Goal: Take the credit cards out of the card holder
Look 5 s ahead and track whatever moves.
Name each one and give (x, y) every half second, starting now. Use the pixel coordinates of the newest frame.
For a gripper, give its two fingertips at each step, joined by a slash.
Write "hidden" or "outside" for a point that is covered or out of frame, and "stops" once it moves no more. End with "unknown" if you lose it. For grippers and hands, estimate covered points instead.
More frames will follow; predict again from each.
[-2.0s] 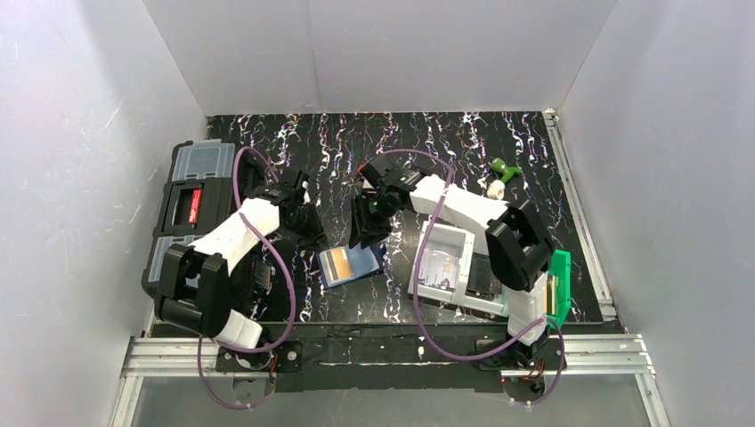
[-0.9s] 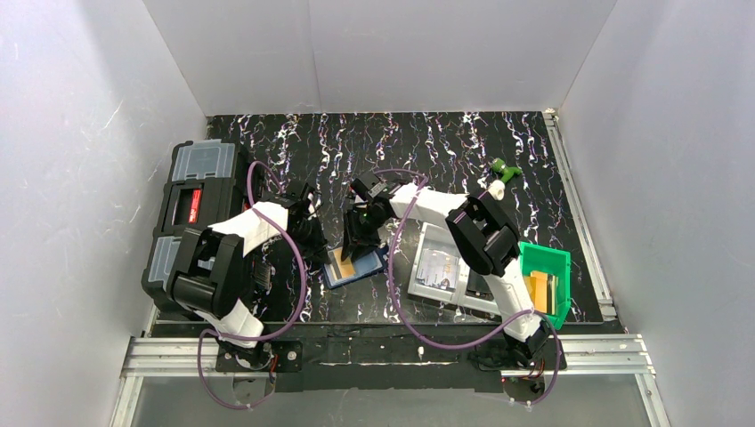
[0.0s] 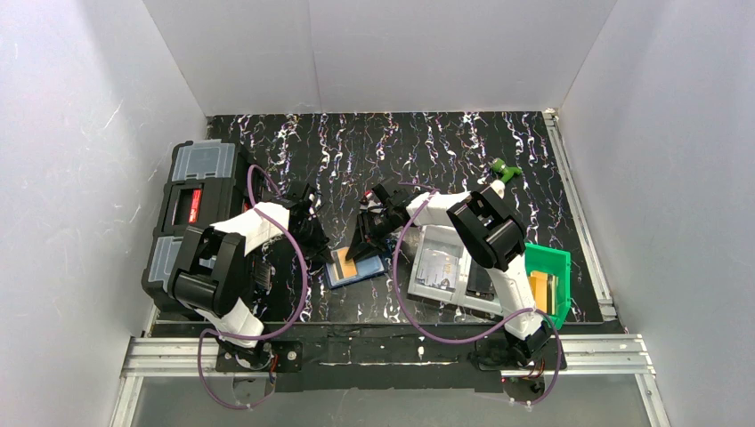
orange card with black stripe: (343, 263) (343, 263) (343, 263) (343, 263) (343, 263) (343, 263) (344, 263) (345, 263) (348, 262) (351, 261) (366, 246)
right gripper: (347, 258)/(354, 259) (348, 258)/(353, 261) (349, 258)/(353, 261) (349, 258)/(353, 261) (350, 258)/(354, 261) (349, 255)/(354, 257) (351, 256)/(354, 258) (352, 256)/(355, 258) (353, 255)/(357, 257) (355, 254)/(358, 256) (367, 238)/(371, 241)

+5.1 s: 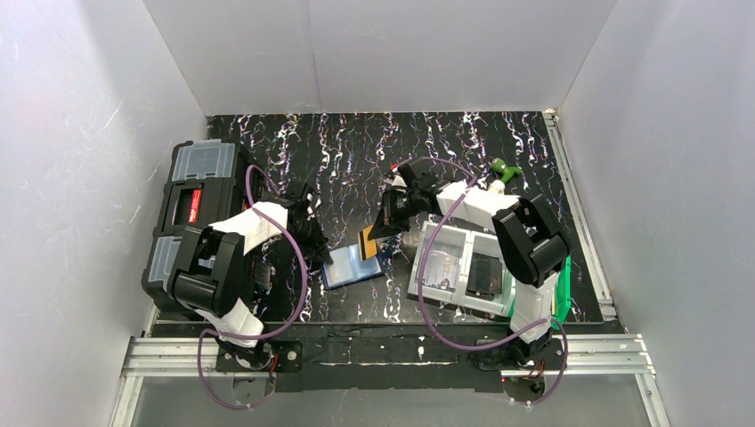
orange card with black stripe: (368, 243) (383, 238) (444, 238) (537, 283) (536, 287) hidden hidden (536, 290) stops
left gripper: (326, 264)/(332, 261) (309, 237)/(327, 230) (316, 238)/(339, 233) (327, 237)/(348, 234) (328, 237)/(349, 233) (316, 238)/(337, 232) (295, 241)/(314, 232) (277, 242)/(296, 232) (276, 242)/(294, 233) (279, 244)/(297, 234) (288, 250)/(305, 241)
right gripper: (369, 236)/(373, 238) (383, 231)/(386, 234) (445, 229)/(449, 231) (530, 262)/(535, 262) (537, 268)/(543, 268) (497, 260)/(509, 261) (417, 242)/(436, 244) (349, 249)/(377, 248) (328, 263)/(356, 259) (326, 269)/(346, 265) (335, 268)/(344, 266)

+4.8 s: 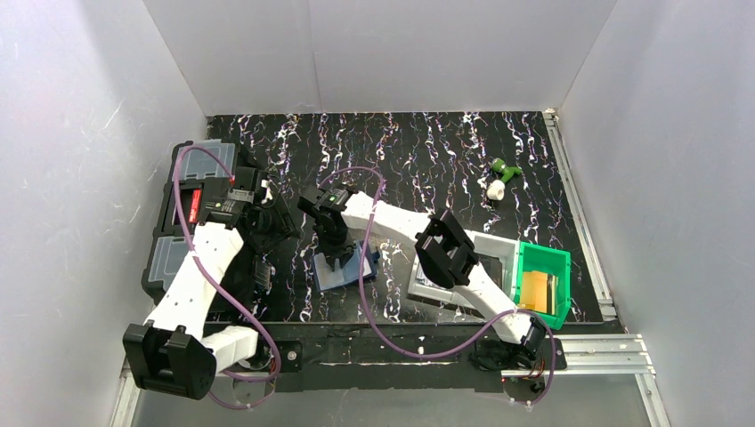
left gripper: (282, 244)/(300, 235) (295, 256)/(310, 249) (316, 267)/(327, 261) (320, 269)/(329, 263) (320, 270)/(328, 264) (320, 271)/(328, 267) (326, 269)/(334, 265) (326, 268)/(333, 265) (332, 261)/(340, 258) (346, 255)/(357, 252) (353, 249)/(369, 242)
right gripper: (332, 269)/(343, 267) (340, 268)/(346, 265) (340, 268)/(346, 265) (340, 268)/(346, 265) (340, 268)/(346, 265) (341, 268)/(347, 265) (342, 269)/(348, 267) (340, 265)/(350, 263) (349, 250)/(363, 251) (365, 238)/(382, 241) (373, 238)/(390, 240)

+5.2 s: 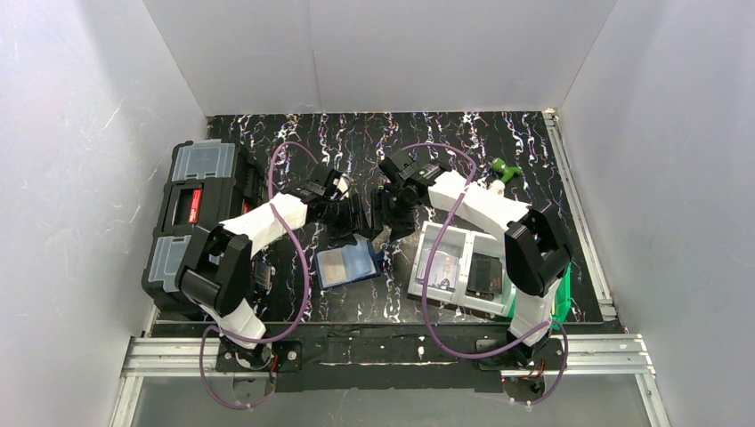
left gripper: (354, 244)/(370, 236) (314, 241)/(330, 234) (293, 254)/(308, 246) (289, 260)/(304, 251) (294, 261)/(308, 253) (307, 264)/(319, 258) (321, 267)/(329, 263) (327, 263)/(335, 260) (331, 258)/(339, 255) (337, 249)/(350, 245) (332, 241)/(348, 237)
right gripper: (374, 237)/(392, 239) (356, 245)/(375, 244) (334, 259)/(356, 254) (328, 261)/(351, 257) (327, 264)/(345, 260) (332, 265)/(345, 261) (336, 265)/(346, 263) (342, 254)/(355, 252) (348, 240)/(367, 238) (363, 243)/(383, 242) (362, 246)/(382, 244)

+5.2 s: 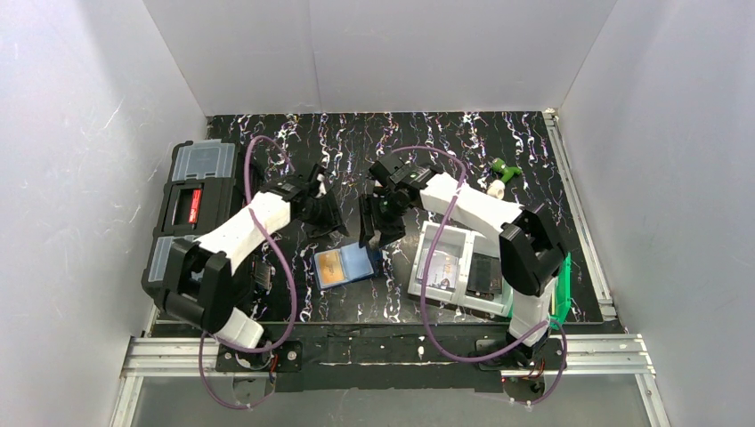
left gripper: (330, 238)/(348, 234) (309, 259)/(319, 256) (314, 268)/(321, 264) (318, 268)/(325, 264) stops
right gripper: (362, 247)/(381, 245) (339, 263)/(352, 264) (339, 267)/(349, 267) (339, 266)/(350, 266) (340, 265)/(350, 265) (342, 265)/(351, 265) (344, 265)/(351, 265) stops

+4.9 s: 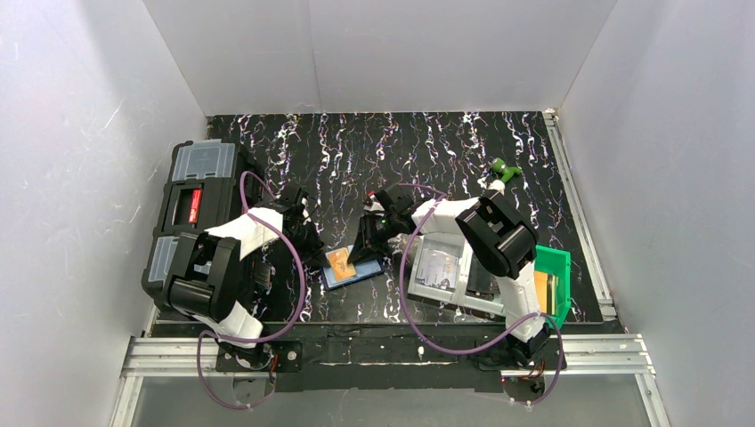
orange printed card: (341, 264) (341, 264) (347, 262) (354, 258) (359, 251) (371, 239) (448, 250) (536, 287) stops
left gripper: (323, 269)/(330, 265) (323, 269)/(330, 265) (323, 269)/(330, 265) (323, 269)/(330, 265) (317, 264)/(324, 261) (317, 245)/(334, 240) (325, 239)/(348, 237) (332, 237)/(358, 237) (333, 237)/(359, 237) (331, 237)/(357, 237) (307, 233)/(332, 228)
right gripper: (348, 261)/(354, 262) (347, 263)/(353, 264) (353, 259)/(357, 261) (357, 255)/(362, 256) (362, 249)/(367, 250) (374, 238)/(379, 239) (448, 243)/(453, 244) (533, 267)/(538, 267) (535, 269)/(542, 270) (513, 249)/(540, 264) (438, 245)/(469, 252)

